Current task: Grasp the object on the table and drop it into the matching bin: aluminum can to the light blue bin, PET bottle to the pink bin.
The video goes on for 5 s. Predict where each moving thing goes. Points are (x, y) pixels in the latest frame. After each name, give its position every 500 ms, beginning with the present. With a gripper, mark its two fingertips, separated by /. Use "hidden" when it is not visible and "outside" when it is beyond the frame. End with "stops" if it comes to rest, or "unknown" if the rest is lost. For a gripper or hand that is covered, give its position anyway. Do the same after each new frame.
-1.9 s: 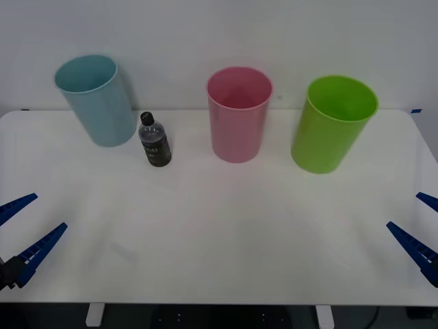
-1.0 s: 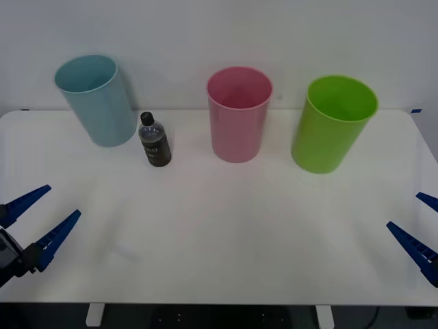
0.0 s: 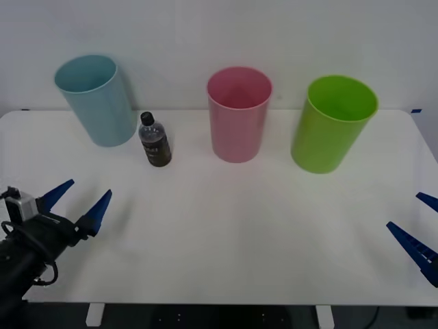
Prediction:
PET bottle with black cap and label: (155, 141) (155, 141) (155, 141) (155, 141) (155, 141) (155, 141) (154, 141) (154, 141) (153, 142) (146, 141) (132, 129)
robot's left gripper: (107, 191)/(72, 182) (125, 181)/(92, 175) (145, 167)/(114, 161) (154, 162)/(121, 158) (162, 152)/(130, 148) (168, 142)/(135, 137) (170, 141)/(137, 135) (167, 140)/(142, 136) (157, 140)/(151, 139) (150, 141)/(144, 140) (137, 128)/(131, 127)

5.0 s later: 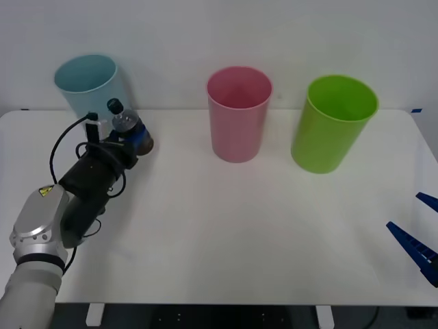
PET bottle with black cap and label: (132, 129) (123, 110) (117, 91) (131, 67) (148, 45) (187, 42) (224, 40) (245, 40) (243, 37) (238, 102) (240, 116)
robot's left gripper: (137, 128)/(131, 127) (132, 112)/(125, 111) (123, 89)/(117, 89) (123, 61)/(118, 61) (157, 43)/(152, 43) (196, 39)/(190, 39) (231, 40)/(224, 38) (253, 39)/(246, 37) (251, 36)/(244, 34) (257, 38)/(224, 27) (249, 41)/(217, 31)

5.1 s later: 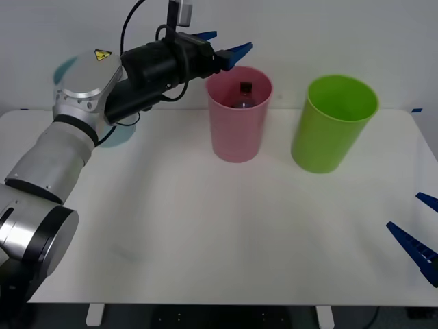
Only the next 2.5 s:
robot's left gripper: (248, 42)/(216, 33) (226, 54)/(196, 45) (181, 73)/(155, 62) (132, 108)/(106, 93) (104, 153)/(79, 129) (78, 198)/(52, 166)

